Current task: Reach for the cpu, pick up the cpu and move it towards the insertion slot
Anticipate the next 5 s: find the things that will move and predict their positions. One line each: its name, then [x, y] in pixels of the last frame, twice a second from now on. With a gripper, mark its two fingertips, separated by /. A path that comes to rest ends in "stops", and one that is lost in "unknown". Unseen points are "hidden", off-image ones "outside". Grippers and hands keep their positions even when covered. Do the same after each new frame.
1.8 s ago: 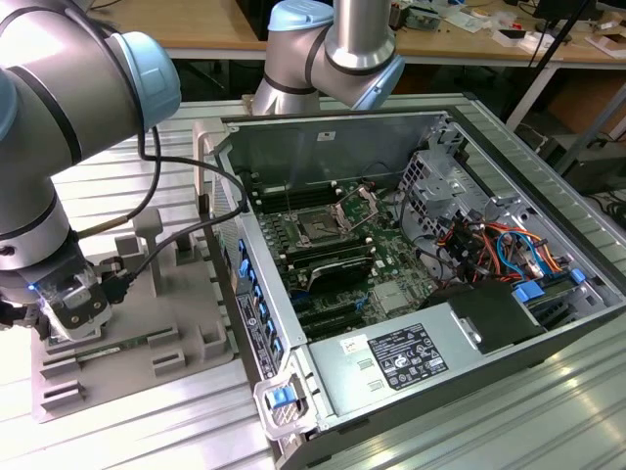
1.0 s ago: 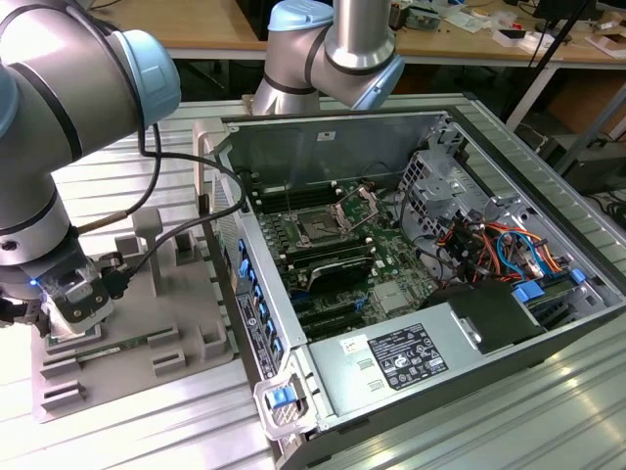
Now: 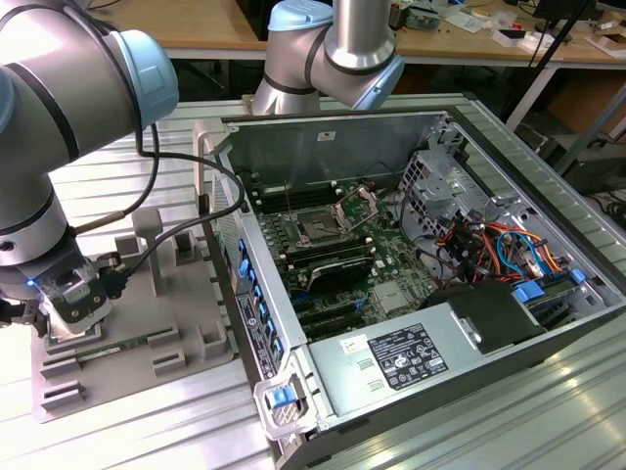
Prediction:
silver square CPU: [71, 321] [72, 321] [72, 321] [72, 321] [72, 320] [70, 317] [67, 314] [67, 313] [65, 311] stops
gripper: [100, 313]/[48, 328] [97, 315]/[52, 327] [95, 315]/[53, 327] [94, 315]/[53, 327] [94, 315]/[52, 327] [92, 311]/[50, 323] [90, 307]/[47, 319] [90, 306]/[46, 318] [89, 305]/[46, 316] stops

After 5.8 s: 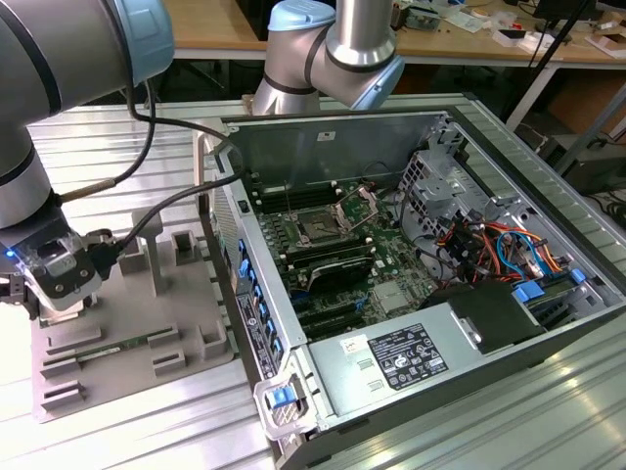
silver square CPU: [61, 305] [59, 304] [58, 302] [57, 300] [56, 298] [55, 297] [54, 295] stops
gripper: [86, 298]/[41, 310] [85, 296]/[40, 308] [84, 294]/[39, 306] [84, 293]/[38, 305] [83, 291]/[37, 303] [82, 290]/[36, 302] [81, 288]/[34, 299] stops

